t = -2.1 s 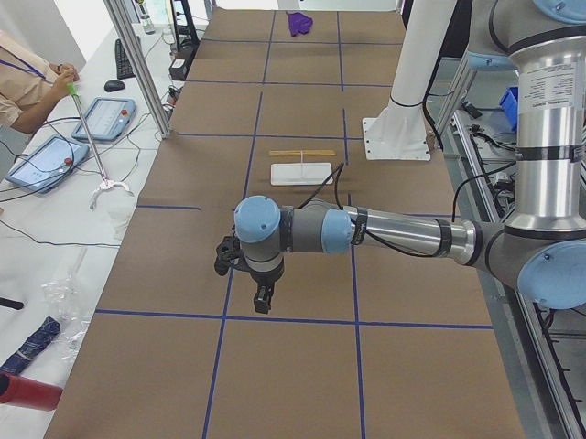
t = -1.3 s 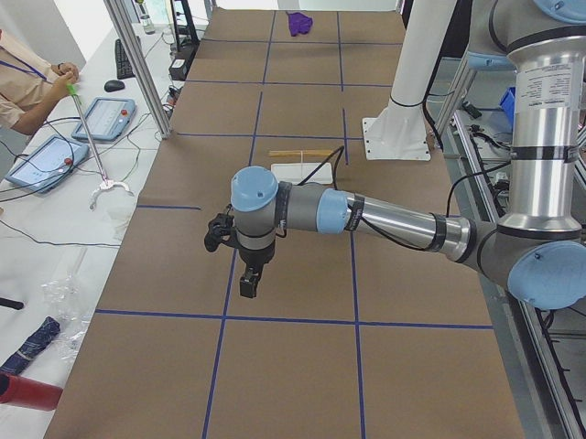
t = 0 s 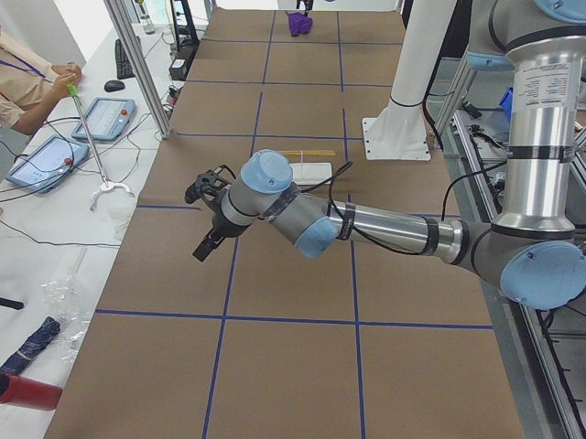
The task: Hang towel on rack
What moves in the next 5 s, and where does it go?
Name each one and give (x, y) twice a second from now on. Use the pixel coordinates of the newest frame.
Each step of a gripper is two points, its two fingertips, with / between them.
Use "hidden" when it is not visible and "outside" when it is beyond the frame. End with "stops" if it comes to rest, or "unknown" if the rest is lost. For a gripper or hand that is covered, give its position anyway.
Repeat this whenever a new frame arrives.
purple towel: (299, 23) (299, 23) (299, 23) (299, 23) (299, 23) (299, 23) (298, 23) (296, 24) (289, 26) (280, 27) (272, 36)
left gripper: (197, 260)/(200, 255) (197, 258)/(199, 254) (197, 257)/(199, 252) (197, 256)/(199, 252) (197, 256)/(199, 252) (197, 256)/(199, 252) (197, 256)/(199, 252) (197, 256)/(199, 252) (196, 245)/(198, 240) (195, 229)/(197, 224) (207, 183)/(209, 179)
right gripper: (305, 16)/(308, 15) (307, 17)/(310, 16) (309, 18)/(312, 17) (310, 18)/(313, 18) (310, 19)/(313, 18) (310, 19)/(313, 18) (309, 19)/(312, 19) (305, 19)/(307, 19) (295, 16)/(297, 16) (283, 11)/(285, 11) (273, 14)/(275, 14)

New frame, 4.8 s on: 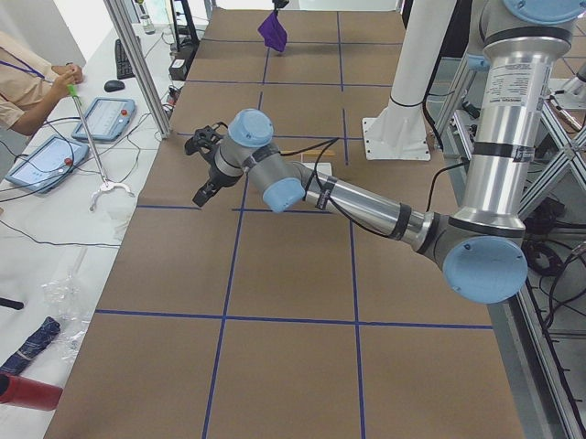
purple towel: (273, 32) (272, 42) hidden (278, 78) (282, 86) (285, 96) (286, 101) (285, 104) (283, 115) (281, 130) (280, 145)
left gripper: (197, 206)/(199, 201) (220, 154)/(221, 150) (251, 115)/(256, 113) (259, 103)/(266, 101) (268, 99)/(275, 97) (276, 96)/(284, 95) (280, 95)/(286, 94) (282, 94)/(286, 94) (285, 98)/(288, 98) (282, 123)/(284, 122) (278, 147)/(280, 146)
right gripper: (275, 10)/(277, 10) (271, 19)/(273, 19) (271, 34)/(273, 34) (275, 54)/(277, 54) (280, 66)/(281, 66) (284, 77)/(286, 77) (286, 79)/(289, 79) (288, 76)/(292, 76) (292, 59)/(297, 59) (288, 49)/(292, 48) (284, 38)/(288, 37)

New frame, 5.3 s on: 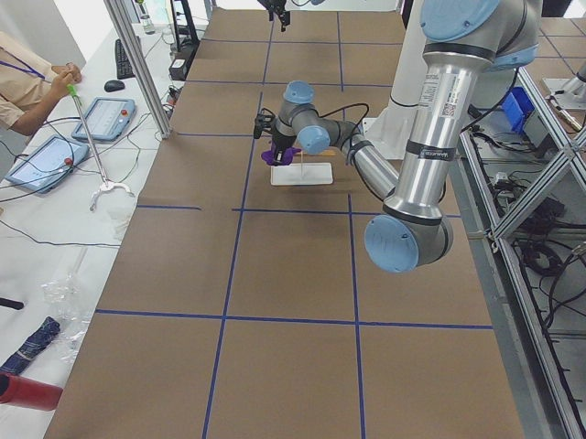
left gripper: (276, 164)/(277, 162) (272, 170)/(275, 167) (266, 186)/(269, 183) (252, 224)/(255, 219) (238, 261)/(240, 256) (253, 303)/(254, 298) (259, 320)/(260, 315) (256, 324)/(256, 318) stops
right gripper: (282, 31)/(285, 29) (283, 28)/(285, 26) (285, 23)/(288, 22) (291, 16)/(294, 14) (297, 8)/(300, 7) stops

